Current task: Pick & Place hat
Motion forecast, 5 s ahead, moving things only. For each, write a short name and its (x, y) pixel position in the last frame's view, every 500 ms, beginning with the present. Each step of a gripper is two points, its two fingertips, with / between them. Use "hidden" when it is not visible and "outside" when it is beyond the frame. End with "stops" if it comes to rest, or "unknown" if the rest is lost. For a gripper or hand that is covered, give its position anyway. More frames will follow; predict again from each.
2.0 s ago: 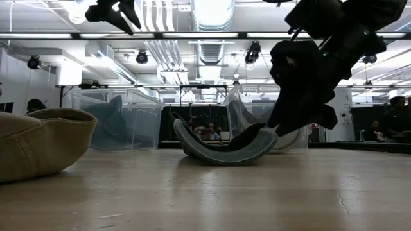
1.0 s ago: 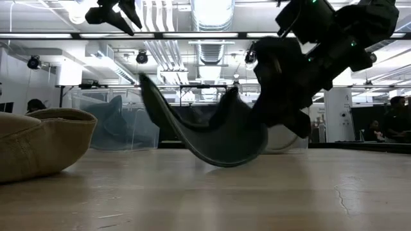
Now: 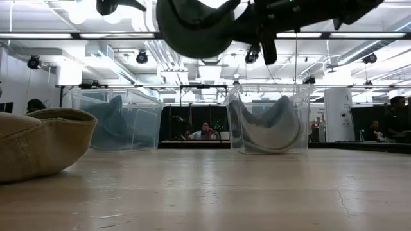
dark green cap: (196, 19) (208, 10) (198, 6) (187, 4) (186, 5) (177, 10) (149, 30) (123, 59) (120, 83) (123, 100) (124, 108)
clear plastic bin with blue caps: (117, 119) (117, 119) (117, 119) (117, 119) (117, 119) (117, 119) (117, 119) (117, 119) (119, 119) (124, 119) (126, 119)
robot's left gripper: (142, 6)/outside outside outside (157, 5)/outside (156, 6)/(159, 2) (154, 8)/(154, 8) (120, 24)/(120, 24) (100, 47)/(101, 47) (102, 68)/(102, 68) (107, 84)/(109, 84) (106, 86)/(111, 87)
robot's right gripper: (219, 35)/(219, 36) (228, 27)/(228, 27) (213, 16)/(213, 16) (209, 14)/(209, 14) (208, 11)/(208, 11) (206, 9)/(206, 11) (206, 23)/(213, 32) (208, 26)/(215, 36) (211, 30)/(217, 41) (215, 41)/(220, 51) (215, 42)/(221, 52)

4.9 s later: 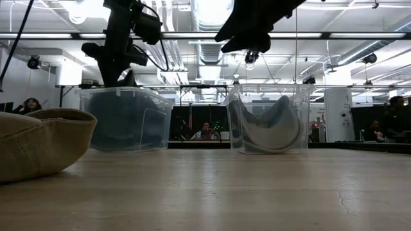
robot's left gripper: (107, 87)/(110, 87) (104, 77)/(111, 77) (99, 49)/(107, 46) (105, 42)/(113, 37) (101, 51)/(109, 43) (97, 47)/(105, 37) (102, 52)/(110, 42) (103, 52)/(111, 42) (102, 51)/(110, 41) (101, 51)/(109, 40) (99, 49)/(105, 39)
robot's right gripper: (215, 41)/(221, 51) (216, 39)/(221, 50) (218, 35)/(222, 47) (222, 18)/(224, 36) (218, 35)/(222, 52) (210, 49)/(213, 69) (201, 44)/(204, 67) (201, 42)/(205, 66) (201, 43)/(205, 67) (201, 41)/(205, 67) (200, 9)/(210, 49)

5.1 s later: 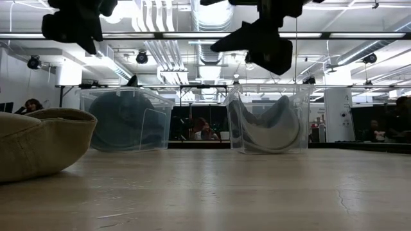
robot's left gripper: (95, 48)/(101, 36) (76, 57)/(80, 44) (69, 58)/(71, 45) (69, 60)/(70, 47) (62, 58)/(64, 45) (32, 49)/(39, 33) outside outside outside outside outside
robot's right gripper: (202, 7)/(211, 48) outside/(209, 33) outside/(157, 24) outside/(23, 67) outside/(38, 111) (68, 49)/(98, 101) (170, 119)/(174, 131) (197, 130)/(193, 134) (203, 134)/(197, 137) stops

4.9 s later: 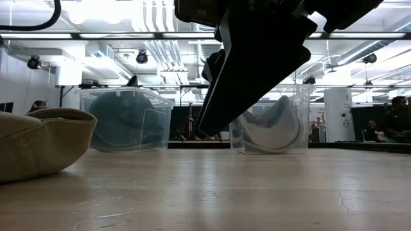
tan cap: (35, 144) (37, 145) (57, 139) (86, 113) (119, 82) (143, 40) (157, 12) (160, 6) (164, 4) (168, 6) (181, 1)
robot's left gripper: outside outside outside (7, 91)/(8, 90) (81, 54)/(81, 53) (104, 19)/(104, 18) outside outside outside outside outside
robot's right gripper: (204, 133)/(197, 137) (203, 133)/(197, 137) (226, 122)/(216, 127) (224, 27)/(216, 48) outside/(209, 6) outside outside outside outside outside outside

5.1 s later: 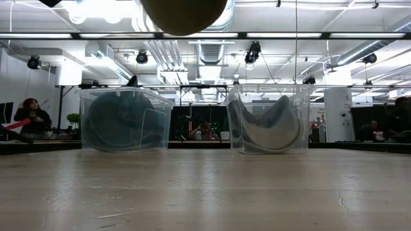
tan cap: (184, 0) (226, 5) (252, 33) (260, 77) (259, 99) (256, 108) stops
clear plastic bin with beige caps: (269, 119) (269, 119) (269, 119) (269, 119) (265, 119) (259, 119) stops
robot's right gripper: outside outside (277, 23)/(277, 23) (276, 64)/(277, 65) (277, 90)/(277, 90) (268, 85)/(283, 89) (269, 49)/(286, 61) (283, 29)/(285, 31) outside outside outside

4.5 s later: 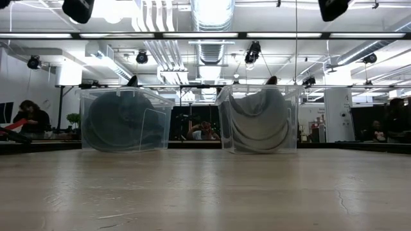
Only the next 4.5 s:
robot's left gripper: outside outside outside (60, 2)/(60, 2) (69, 29)/(69, 29) (78, 49)/(78, 49) stops
robot's right gripper: outside outside (353, 4)/(353, 4) (360, 23)/(360, 23) (358, 44)/(358, 44) stops

